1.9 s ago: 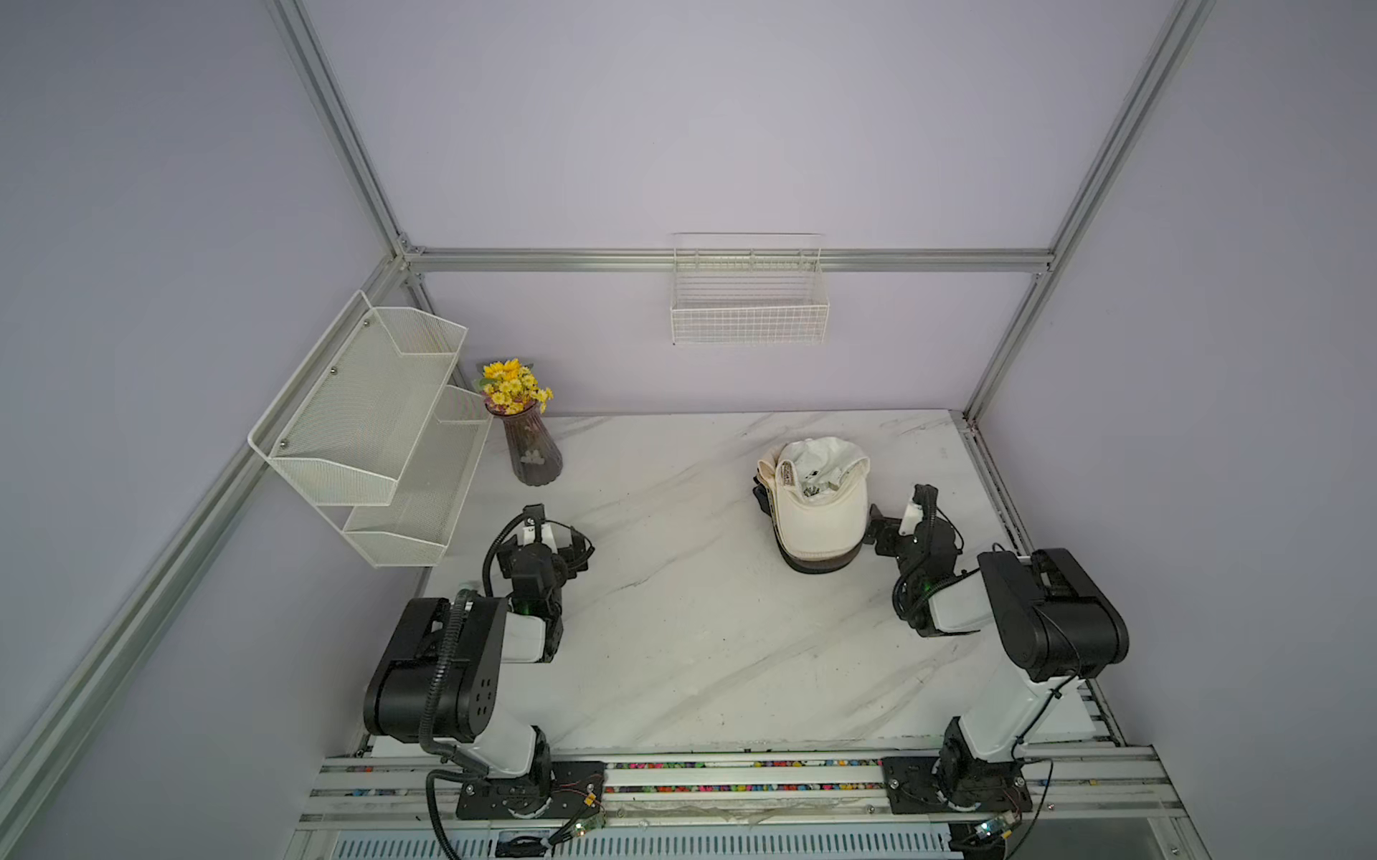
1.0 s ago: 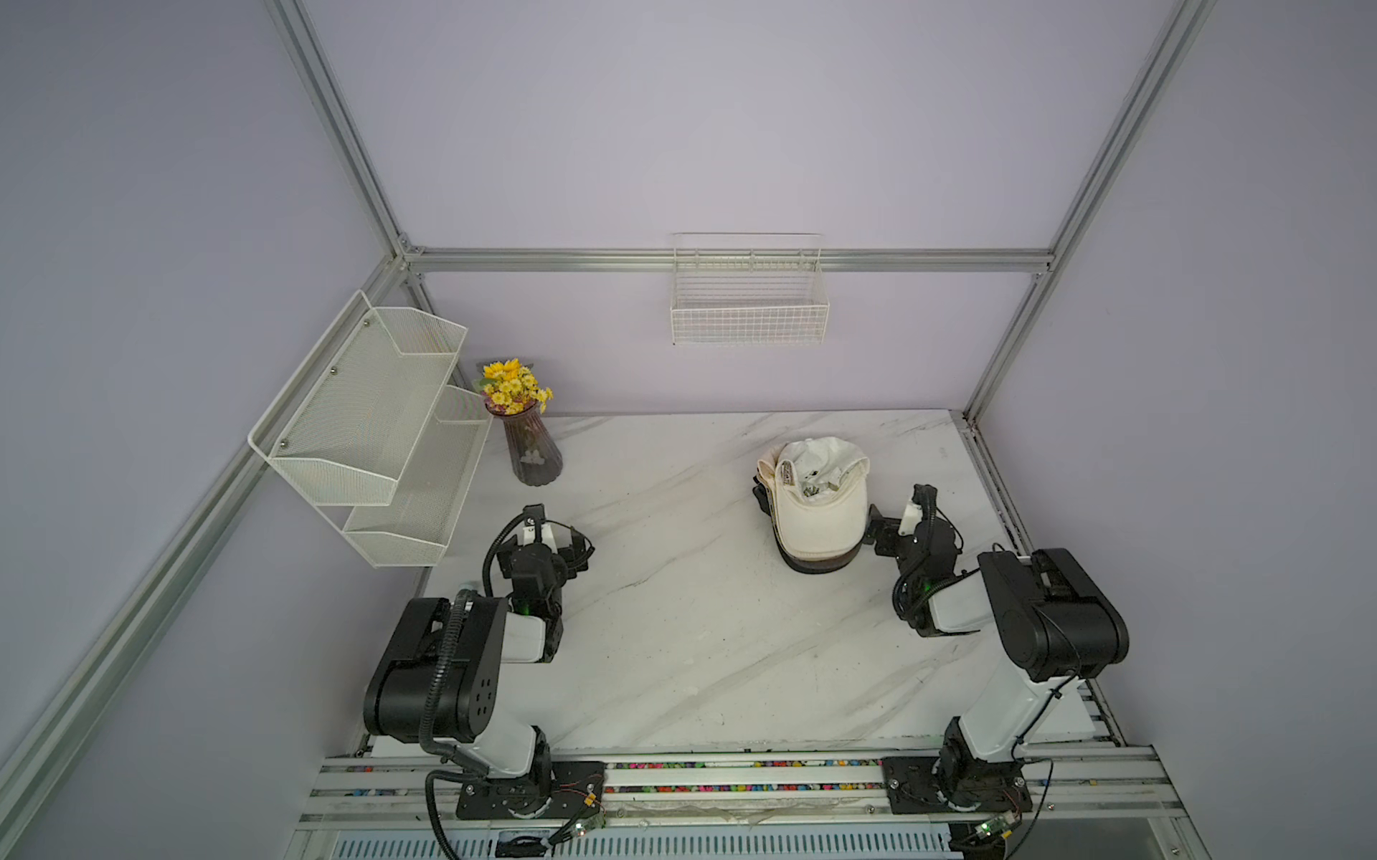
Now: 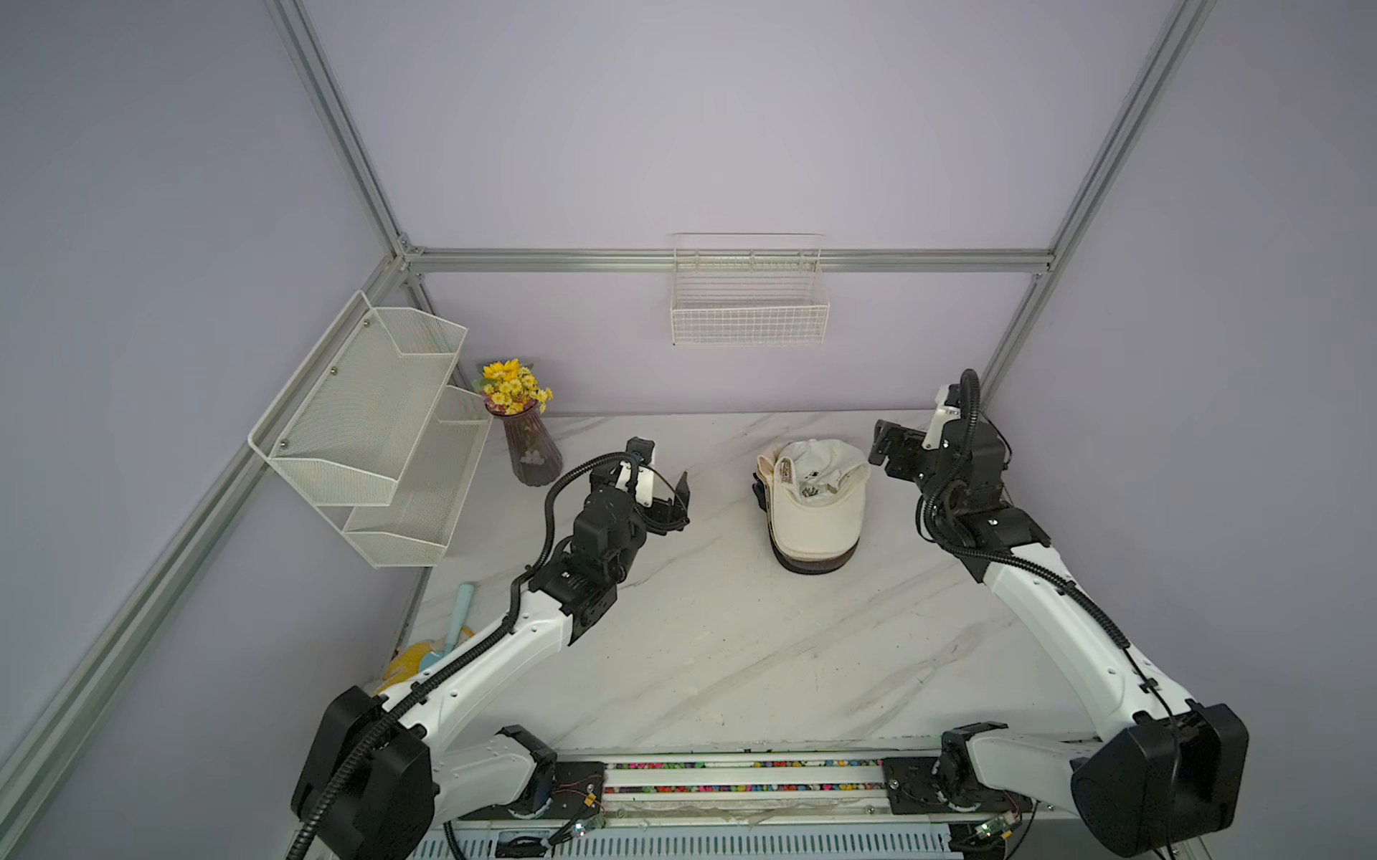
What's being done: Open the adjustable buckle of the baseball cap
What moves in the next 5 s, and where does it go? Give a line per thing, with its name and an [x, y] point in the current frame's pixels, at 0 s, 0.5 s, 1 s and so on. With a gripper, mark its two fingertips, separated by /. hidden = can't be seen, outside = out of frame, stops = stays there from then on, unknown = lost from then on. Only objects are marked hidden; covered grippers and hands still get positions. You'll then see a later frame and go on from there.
white baseball cap: [818, 497] [818, 497] [818, 497] [817, 497] [816, 498] [816, 499] [817, 499] [818, 499] [816, 497] [843, 476] [803, 500]
robot's left gripper: [625, 459]/[683, 474] [693, 460]/[735, 482] [758, 447]/[791, 477] [757, 453]/[786, 483] [743, 461]/[772, 490] [731, 460]/[761, 488] [721, 462]/[752, 489] [719, 458]/[750, 484] [712, 452]/[742, 475] [701, 437]/[733, 457] [734, 406]/[769, 422]
robot's right gripper: [879, 424]/[933, 436] [871, 445]/[923, 453] [885, 464]/[934, 464] [860, 487]/[903, 474] [856, 488]/[886, 460] [849, 500]/[870, 468] [847, 490]/[865, 460] [847, 466]/[865, 438] [844, 457]/[844, 456] [852, 418]/[853, 416] [838, 445]/[840, 443]

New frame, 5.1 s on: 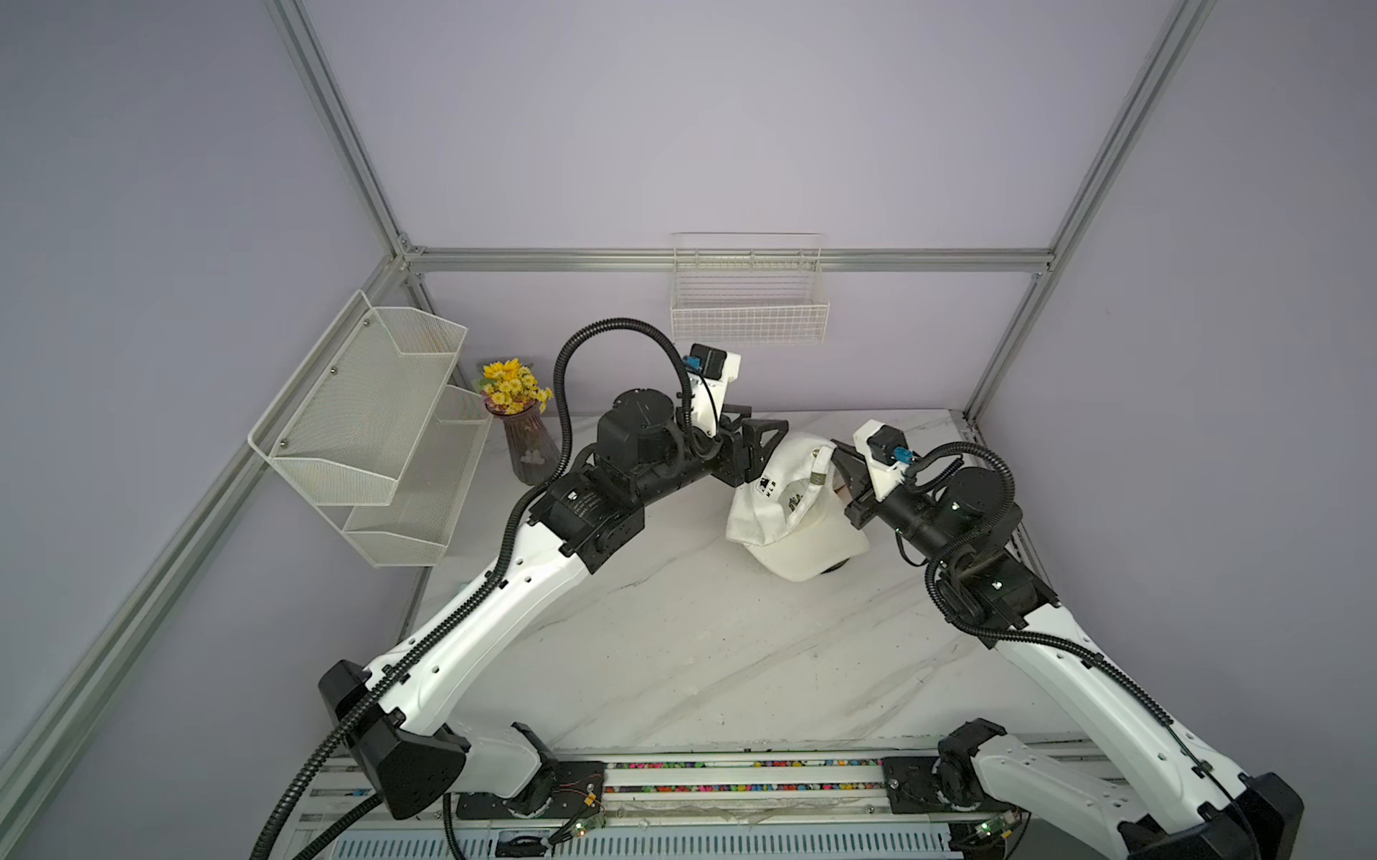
white baseball cap: [792, 507] [782, 505] [777, 503] [777, 502] [777, 501] [781, 491] [795, 475] [803, 457] [804, 434] [798, 433] [789, 436]
robot's left gripper: [751, 411]/[784, 424] [782, 443]/[809, 449] [778, 446]/[802, 451] [787, 442]/[799, 444] [795, 443]/[796, 443] [784, 442]/[785, 442] [786, 462]/[787, 462] [767, 468]/[770, 469] [752, 490]/[800, 516] [779, 450]/[824, 478] [791, 435]/[825, 455]
robot's right gripper: [826, 447]/[828, 446] [795, 449]/[797, 448] [795, 445]/[797, 444] [793, 446]/[795, 445] [796, 444]/[798, 442] [801, 426]/[802, 425] [800, 421]/[802, 420] [807, 405]/[809, 404] [835, 368]/[838, 368] [826, 371]/[828, 371] [816, 376]/[818, 376]

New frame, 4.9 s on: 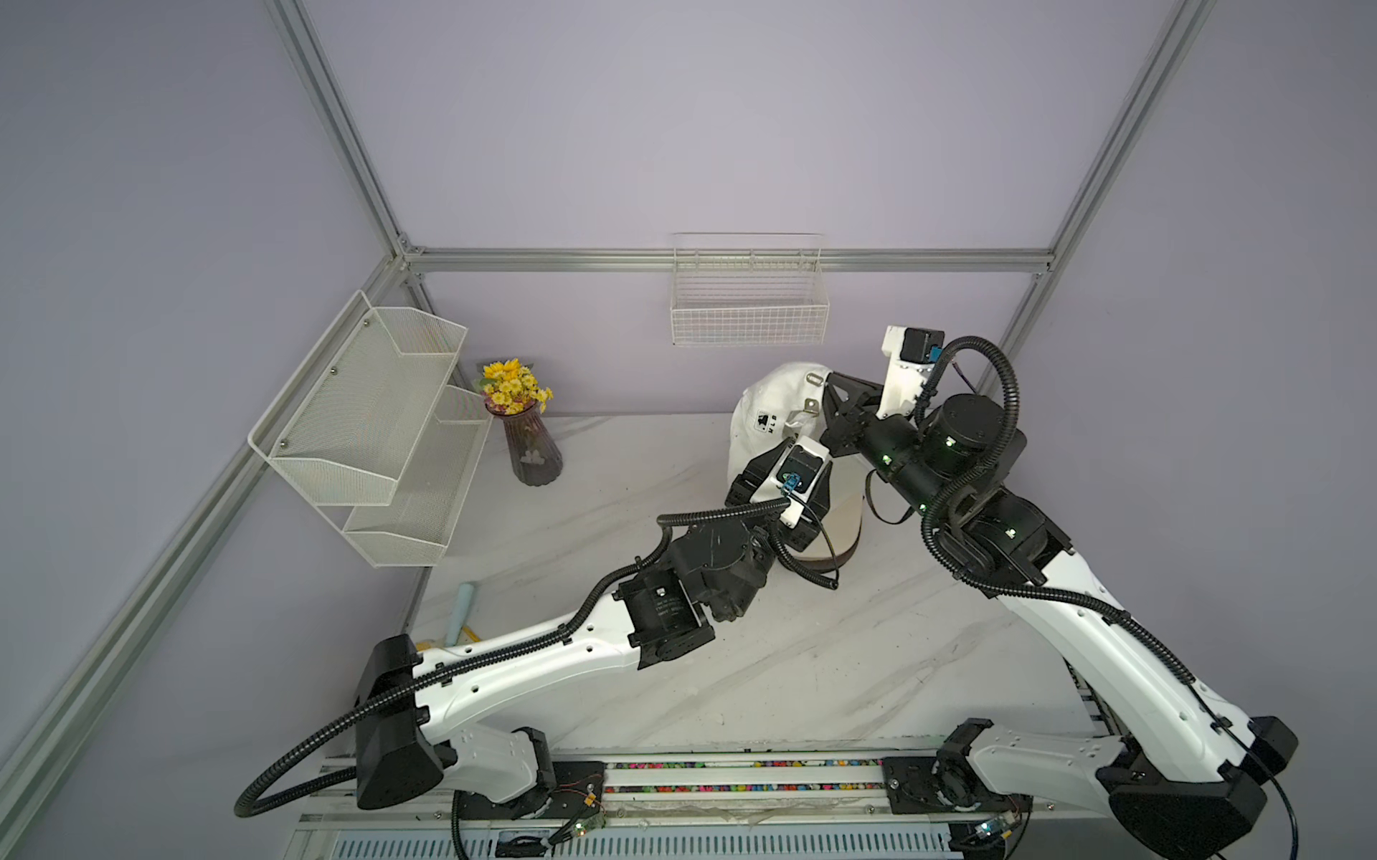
white baseball cap: [790, 436] [788, 436] [795, 443] [802, 449] [794, 459] [789, 472] [786, 485] [784, 493] [787, 497] [792, 500] [795, 489]
robot's left gripper: [791, 440]/[828, 462] [795, 428]/[826, 444] [800, 423]/[827, 436] [804, 422]/[819, 429] [799, 415]/[800, 415] [804, 416]/[805, 417] [801, 415]/[802, 416] [800, 420]/[801, 421] [802, 432]/[803, 432] [802, 447]/[803, 447] [801, 455]/[802, 456]
robot's right gripper: [818, 375]/[819, 375] [820, 377]/[822, 377] [817, 391]/[818, 391] [824, 393]/[825, 393] [823, 400]/[825, 400] [811, 413]/[821, 410] [805, 419]/[822, 412] [806, 420]/[808, 419] [806, 416]/[808, 416] [806, 424]/[808, 423] [803, 429]/[806, 428]

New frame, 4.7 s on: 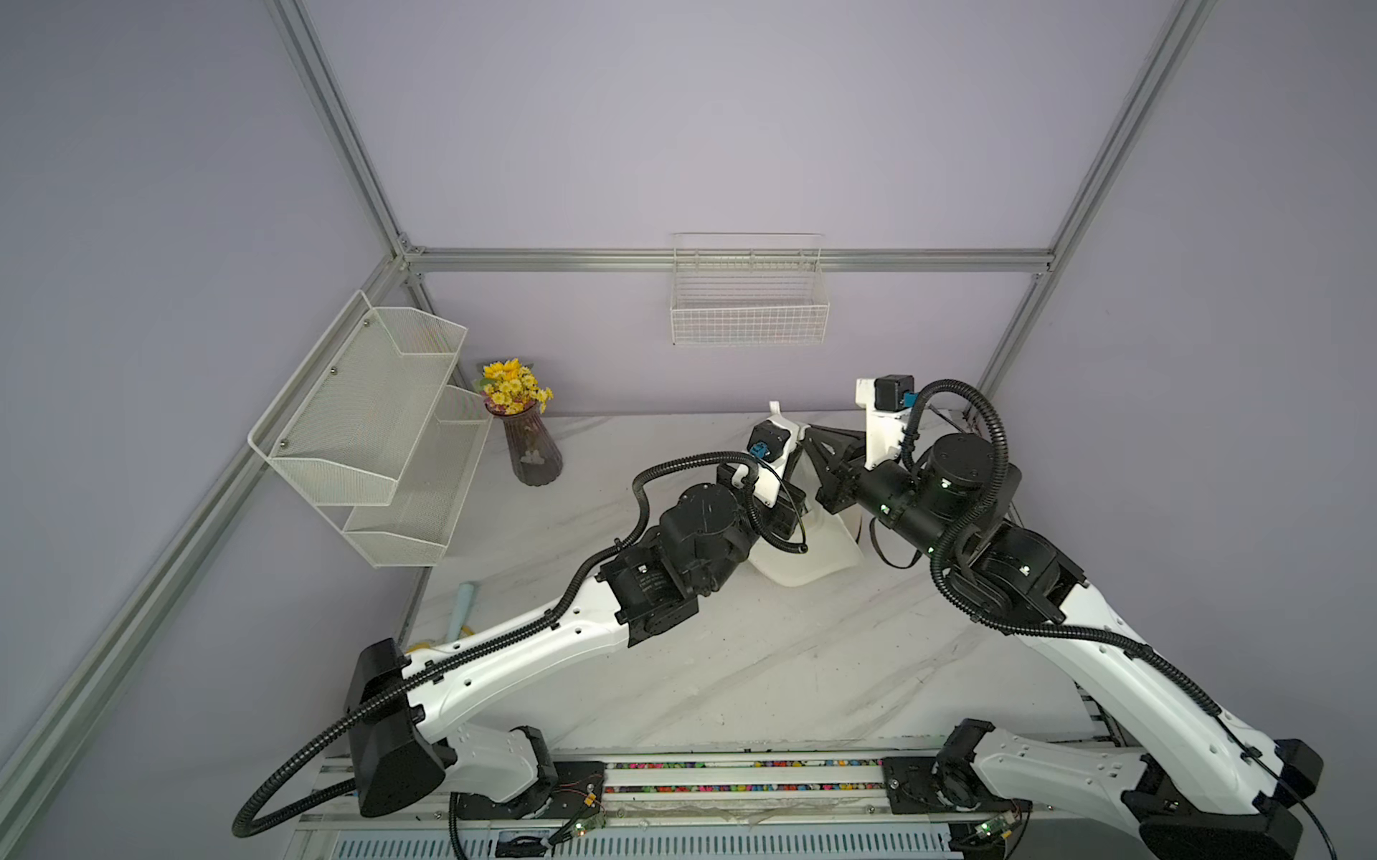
white baseball cap: [794, 501] [795, 481] [793, 479] [788, 499] [788, 506] [784, 507] [784, 506] [790, 503] [791, 503] [797, 477] [799, 464]
robot's left gripper: [800, 453]/[801, 453] [802, 457]/[804, 458] [756, 446]/[819, 489] [766, 362]/[841, 400] [789, 390]/[830, 408] [769, 389]/[811, 402] [783, 395]/[793, 398] [797, 428]/[798, 428] [797, 437]/[798, 438] [772, 444]/[803, 450] [736, 437]/[802, 465]
robot's right gripper: [804, 428]/[806, 428] [804, 430]/[806, 429] [824, 413]/[826, 413] [814, 427]/[816, 426] [807, 431]/[809, 430] [808, 430]/[810, 429] [807, 431]/[809, 430] [811, 427]/[813, 426] [812, 423]/[815, 422] [814, 417]/[816, 416] [820, 400]/[822, 400]

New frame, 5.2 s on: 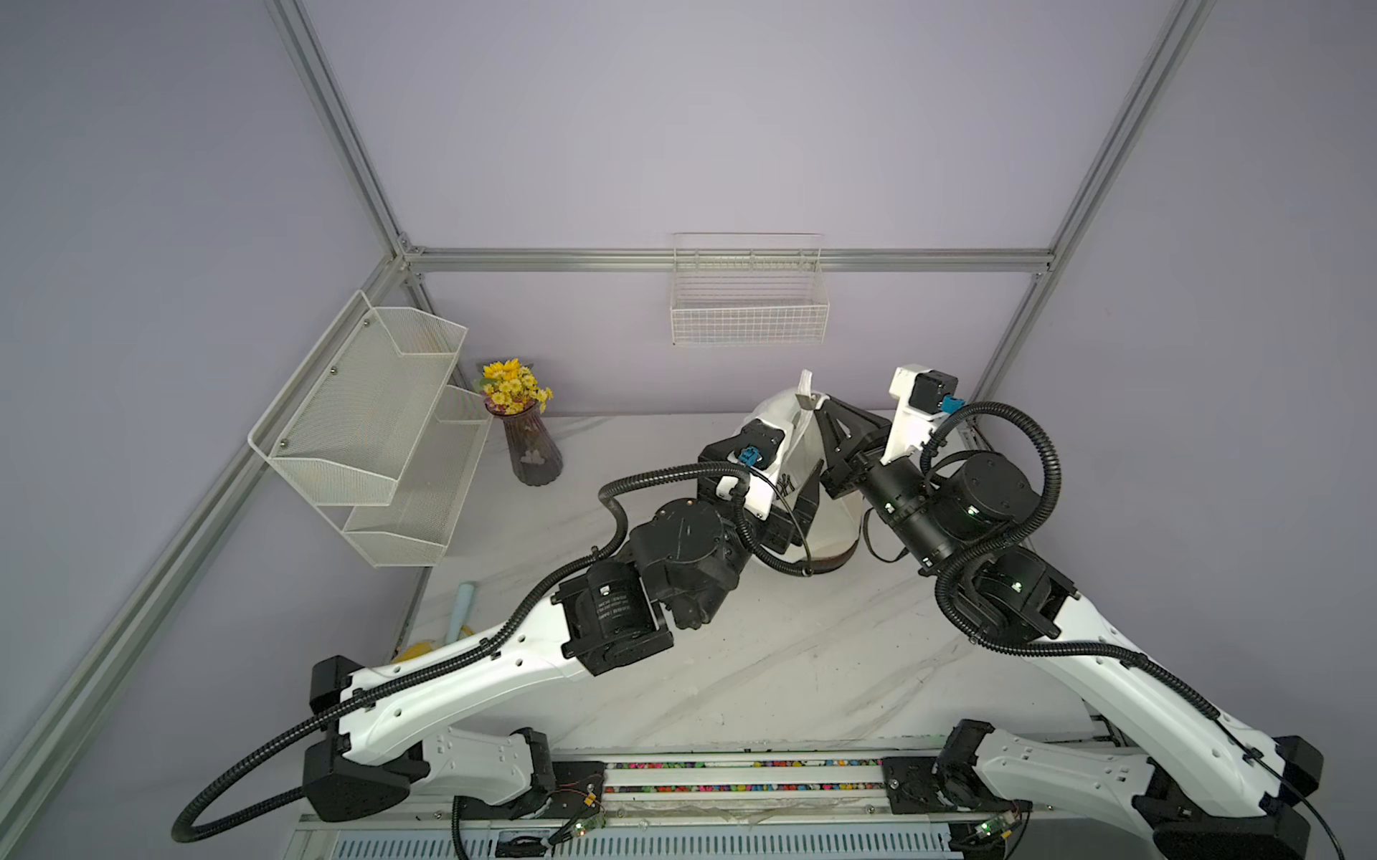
robot's left gripper: [762, 434]/[823, 465] [787, 420]/[828, 443] [794, 416]/[828, 435] [786, 417]/[823, 436] [769, 436]/[815, 461] [776, 435]/[817, 458] [776, 431]/[815, 454] [777, 412]/[816, 433] [784, 417]/[821, 437] [784, 423]/[819, 442] [791, 427]/[807, 435]

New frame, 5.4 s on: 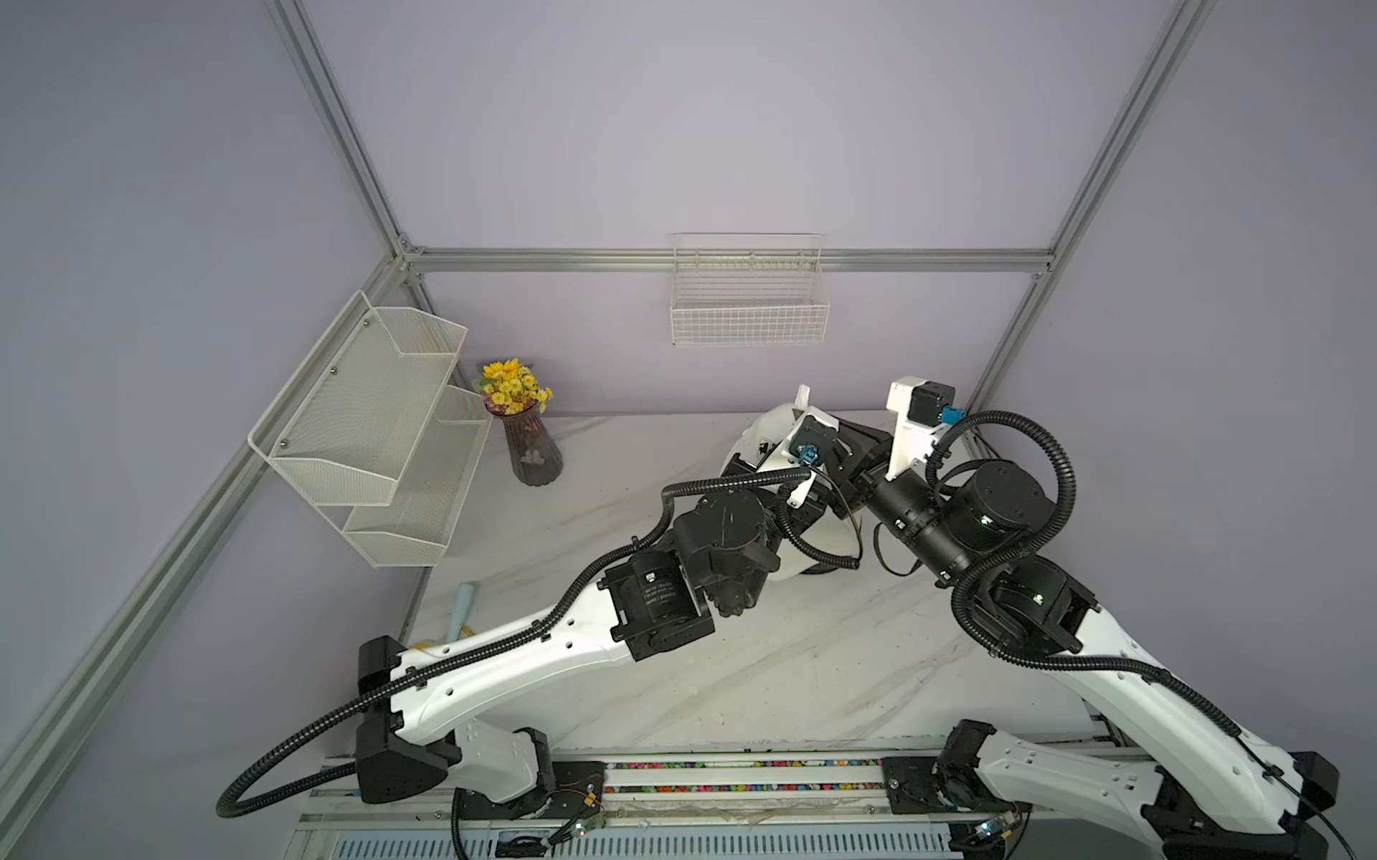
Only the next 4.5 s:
white baseball cap: [788, 486] [783, 495] [778, 501] [777, 506] [777, 507] [772, 509] [770, 499] [806, 464] [769, 465] [752, 497]
robot's left gripper: [799, 430]/[801, 431] [793, 449]/[794, 450] [788, 462]/[790, 463] [784, 476]/[785, 476] [782, 474]/[783, 474] [777, 474]/[778, 474] [782, 488]/[783, 488] [754, 499]/[809, 536] [749, 439]/[801, 476] [757, 395]/[789, 416]
robot's right gripper: [812, 421]/[813, 420] [799, 421]/[801, 421] [789, 427]/[791, 426] [778, 432]/[780, 431] [773, 425]/[775, 424] [757, 417]/[759, 416] [766, 436]/[768, 434] [874, 335]/[876, 334] [806, 398]/[809, 397] [795, 421]/[796, 420]

